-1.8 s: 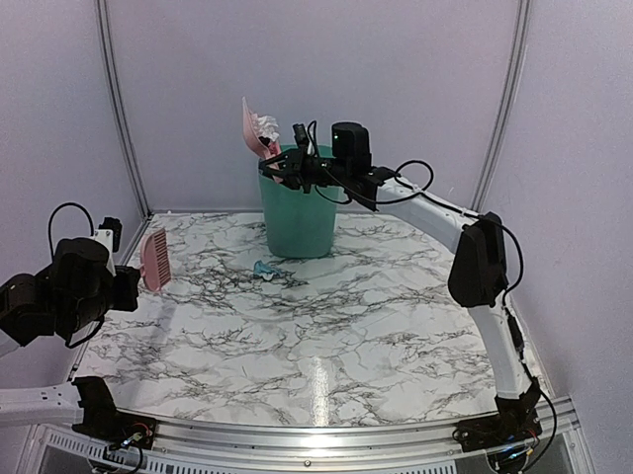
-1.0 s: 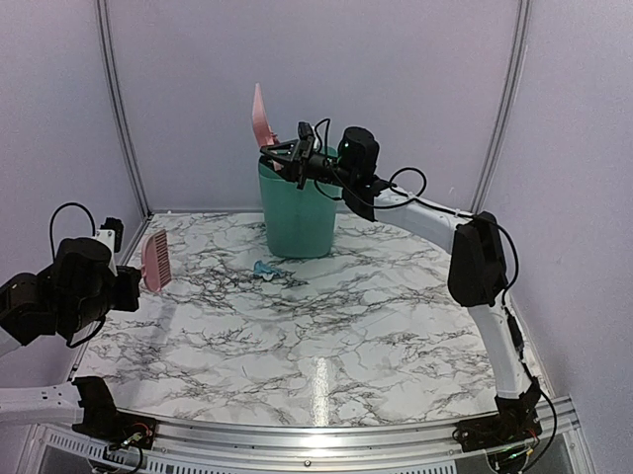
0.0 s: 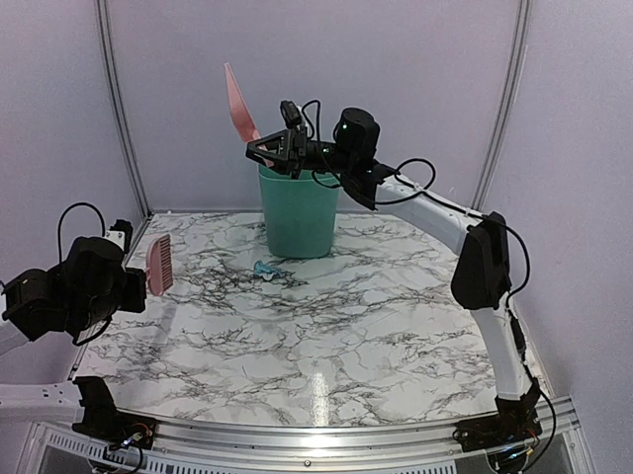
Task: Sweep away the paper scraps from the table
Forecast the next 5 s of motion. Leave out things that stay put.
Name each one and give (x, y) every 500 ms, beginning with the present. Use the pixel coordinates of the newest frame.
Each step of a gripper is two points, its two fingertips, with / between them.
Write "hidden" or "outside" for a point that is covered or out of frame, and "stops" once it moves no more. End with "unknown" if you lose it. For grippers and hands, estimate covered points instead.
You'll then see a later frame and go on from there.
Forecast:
pink dustpan: (243, 116) (259, 118) (302, 236) (307, 302) (302, 300) (302, 302) (303, 304) (301, 296) (284, 274) (242, 237) (218, 191)
pink hand brush: (155, 268) (171, 255) (200, 248) (229, 247) (247, 257) (271, 275) (273, 282) (251, 269) (201, 257) (174, 276) (175, 274)
blue paper scrap: (267, 271) (267, 271) (267, 271) (267, 271) (269, 272) (290, 289) (296, 295) (293, 287) (283, 272) (255, 249) (232, 202)
robot's left gripper: (141, 277)/(143, 277) (154, 260)/(156, 261) (186, 247)/(188, 248) (222, 243)/(223, 244) (241, 252)/(242, 253) (267, 271)/(268, 272) (268, 278)/(269, 279) (245, 271)/(247, 272) (175, 254)/(177, 255) (155, 283)/(157, 283) (158, 280)/(161, 281)
robot's right gripper: (249, 148)/(249, 152) (270, 151)/(272, 152) (328, 275)/(333, 272) (339, 331)/(344, 328) (327, 320)/(332, 317) (328, 321)/(332, 318) (330, 328)/(335, 325) (327, 323)/(332, 320) (308, 306)/(313, 303) (271, 279)/(276, 276) (227, 235)/(232, 234)

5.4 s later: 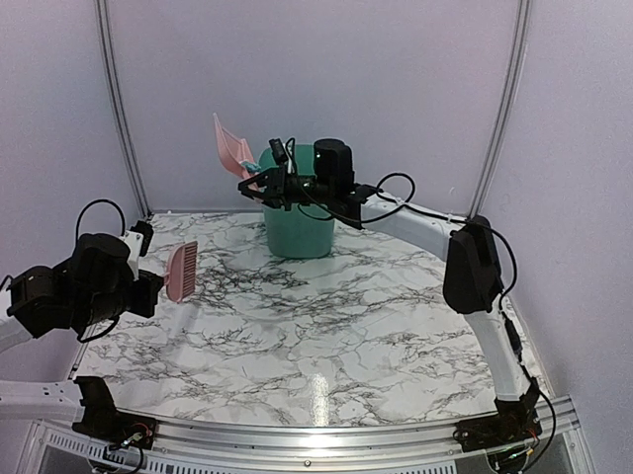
pink dustpan: (234, 156) (263, 130) (283, 127) (285, 125) (284, 107) (315, 127) (369, 189) (391, 261) (384, 298) stops
pink hand brush: (176, 274) (176, 274) (177, 275) (178, 277) (178, 277) (180, 277) (190, 279) (211, 284) (228, 291) (227, 302) (226, 311)
blue paper scrap: (250, 166) (277, 145) hidden hidden hidden hidden hidden hidden hidden hidden hidden
robot's left gripper: (159, 281)/(162, 282) (160, 281)/(162, 282) (160, 283)/(163, 283) (162, 284)/(164, 284) (162, 284)/(164, 285) (162, 284)/(164, 285) (176, 286)/(179, 286) (201, 287)/(202, 286) (215, 297)/(216, 296) (203, 320)/(211, 312) (180, 330)/(203, 311)
robot's right gripper: (241, 189)/(243, 192) (266, 158)/(265, 162) (284, 151)/(281, 156) (286, 149)/(283, 154) (285, 136)/(284, 141) (310, 159)/(314, 162) (390, 220)/(396, 220) (400, 298)/(406, 298) (388, 326)/(407, 324) (382, 317)/(413, 313) (390, 278)/(426, 274)

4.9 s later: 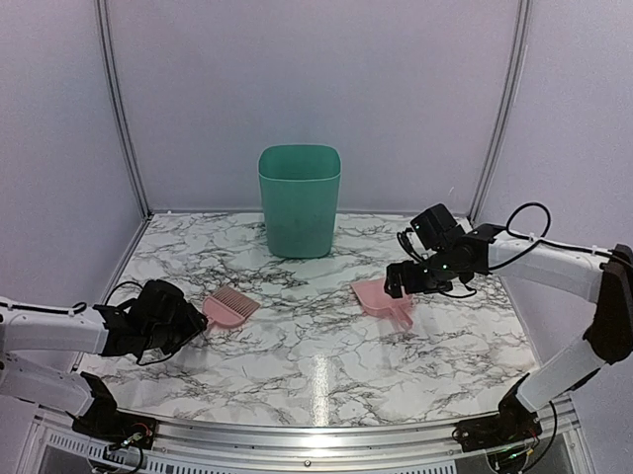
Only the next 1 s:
robot's left gripper: (188, 333)/(206, 318) (149, 271)/(184, 251) (91, 226)/(133, 214)
robot's right gripper: (387, 288)/(423, 284) (394, 230)/(430, 228) (407, 196)/(444, 194)

